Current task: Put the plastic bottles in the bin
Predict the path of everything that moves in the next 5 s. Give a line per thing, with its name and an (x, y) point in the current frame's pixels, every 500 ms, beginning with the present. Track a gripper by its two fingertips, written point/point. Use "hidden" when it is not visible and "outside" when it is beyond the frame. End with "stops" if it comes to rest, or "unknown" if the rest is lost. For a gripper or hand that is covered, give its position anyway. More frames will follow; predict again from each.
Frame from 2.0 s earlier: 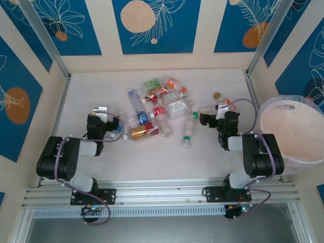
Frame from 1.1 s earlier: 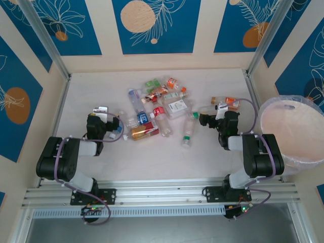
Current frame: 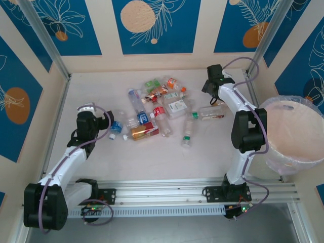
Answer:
orange-label bottle with gold cap: (226, 102) (226, 105) (226, 105) (219, 80) (227, 58) (273, 84) (296, 114) (277, 120) (273, 120) (268, 123) hidden
white bin with plastic liner: (285, 137) (285, 137) (285, 137) (285, 137) (285, 137) (285, 137) (285, 136) (283, 134) (280, 130) (278, 128) (278, 128)
robot's left gripper: (91, 118)/(108, 113) (91, 118)/(108, 113) (90, 119)/(107, 114) (93, 118)/(110, 114) (99, 115)/(115, 112) (114, 107)/(128, 107) (121, 107)/(135, 107) (118, 106)/(132, 105) (117, 106)/(132, 105) (116, 106)/(131, 105) (106, 114)/(121, 108)
robot's right gripper: (210, 89)/(226, 96) (218, 97)/(229, 107) (217, 100)/(225, 107) (207, 79)/(216, 83) (214, 66)/(225, 68) (269, 93)/(281, 100) (281, 120)/(289, 130) (269, 114)/(276, 124) (264, 109)/(273, 122) (263, 106)/(274, 122) (264, 95)/(279, 112)

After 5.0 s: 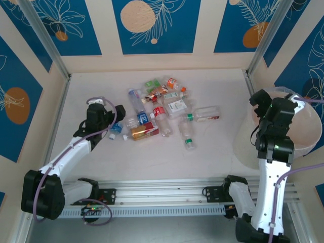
blue-label water bottle with white cap: (117, 125) (117, 125) (117, 125) (117, 125) (118, 123) (129, 114) (139, 105) (155, 103) (163, 105) (173, 105) (196, 99)
robot's left gripper: (105, 114)/(121, 108) (107, 122)/(122, 114) (109, 129)/(123, 118) (107, 128)/(125, 127) (111, 131)/(124, 131) (111, 125)/(122, 125) (135, 111)/(144, 113) (155, 112)/(159, 115) (160, 113)/(164, 117) (158, 110)/(166, 117) (138, 108)/(153, 110)
robot's right gripper: (263, 94)/(279, 112) (208, 88)/(227, 89) (183, 99)/(198, 93) (183, 101)/(199, 94) (185, 100)/(201, 94) (186, 96)/(202, 92) (177, 92)/(188, 96) (157, 98)/(165, 96) (155, 99)/(163, 98) (163, 97)/(170, 97) (190, 89)/(201, 88)

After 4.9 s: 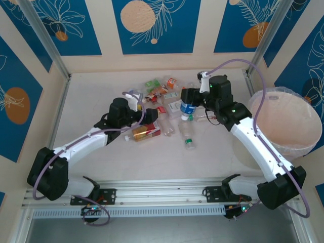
blue-label water bottle with white cap: (189, 101) (226, 89) hidden hidden hidden hidden hidden hidden hidden hidden hidden
robot's left gripper: (143, 107)/(157, 110) (132, 110)/(148, 111) (133, 111)/(149, 111) (134, 109)/(150, 110) (135, 109)/(150, 110) (132, 110)/(148, 111) (118, 120)/(134, 114) (122, 141)/(130, 125) (128, 146)/(130, 131) (128, 147)/(129, 138) (127, 146)/(127, 141)
robot's right gripper: (183, 91)/(193, 91) (220, 78)/(235, 77) (300, 89)/(316, 99) (294, 114)/(306, 123) (290, 123)/(303, 135) (284, 115)/(299, 129) (251, 92)/(271, 105) (216, 87)/(232, 90) (195, 100)/(209, 96) stops

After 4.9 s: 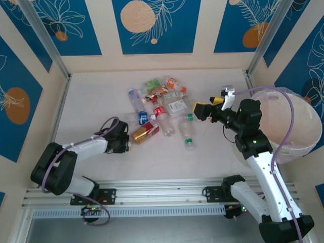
red and gold label bottle: (144, 133) (142, 124) (147, 113) (155, 104) (157, 102) (159, 105) (169, 108) (195, 103) (228, 98) (285, 99) (285, 109)
robot's left gripper: (127, 146)/(128, 141) (125, 137)/(125, 132) (124, 121)/(125, 117) (139, 108)/(140, 105) (141, 107)/(142, 104) (145, 109)/(146, 107) (142, 116)/(147, 102) (127, 113)/(137, 102) (125, 115)/(136, 105) (125, 117)/(136, 107) (125, 118)/(137, 108)
robot's right gripper: (195, 103)/(210, 98) (192, 103)/(206, 100) (175, 111)/(185, 112) (170, 107)/(178, 106) (161, 107)/(168, 102) (158, 98)/(165, 95) (168, 99)/(175, 98) (189, 98)/(198, 96) (221, 89)/(236, 87) (274, 88)/(296, 92) (277, 95)/(297, 101)

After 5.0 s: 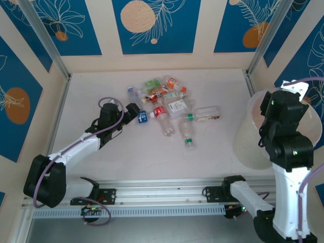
red and gold label bottle: (285, 109) (278, 123) (267, 133) hidden hidden hidden hidden hidden hidden hidden hidden
clear square bottle with green neck band and printed label: (202, 114) (202, 114) (202, 114) (202, 114) (202, 114) (202, 114) (202, 114) (203, 114) (204, 113) (203, 112) (202, 104)
robot's left gripper: (125, 118)/(137, 108) (125, 117)/(136, 107) (126, 117)/(137, 107) (126, 118)/(137, 108) (124, 119)/(135, 108) (123, 122)/(134, 111) (122, 125)/(134, 114) (120, 125)/(132, 114) (117, 127)/(129, 116) stops
robot's right gripper: (277, 95)/(297, 101) (279, 110)/(295, 119) (277, 110)/(298, 123) (270, 98)/(292, 112) (224, 86)/(245, 90) (185, 96)/(204, 94) (194, 104)/(211, 112) (207, 108)/(217, 121) (209, 107)/(216, 121) (208, 107)/(214, 117) (206, 96)/(212, 104)

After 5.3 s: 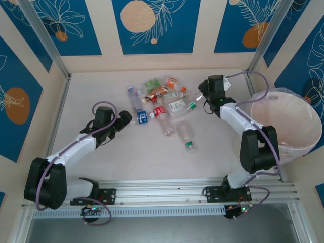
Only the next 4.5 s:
clear square bottle with green neck band and printed label: (202, 95) (206, 87) (232, 87) (246, 94) (259, 101) (270, 107) hidden hidden hidden (264, 130)
robot's left gripper: (117, 128)/(129, 117) (118, 129)/(129, 118) (121, 125)/(131, 114) (123, 126)/(133, 115) (124, 125)/(135, 114) (124, 125)/(135, 114) (124, 124)/(135, 114) (125, 126)/(135, 115) (127, 130)/(133, 116) (128, 131)/(129, 114)
robot's right gripper: (205, 85)/(211, 92) (204, 74)/(212, 77) (229, 72)/(240, 73) (254, 80)/(267, 82) (292, 83)/(307, 89) (270, 92)/(286, 100) (262, 90)/(283, 102) (249, 87)/(268, 94) (202, 94)/(219, 90) (182, 104)/(197, 97)

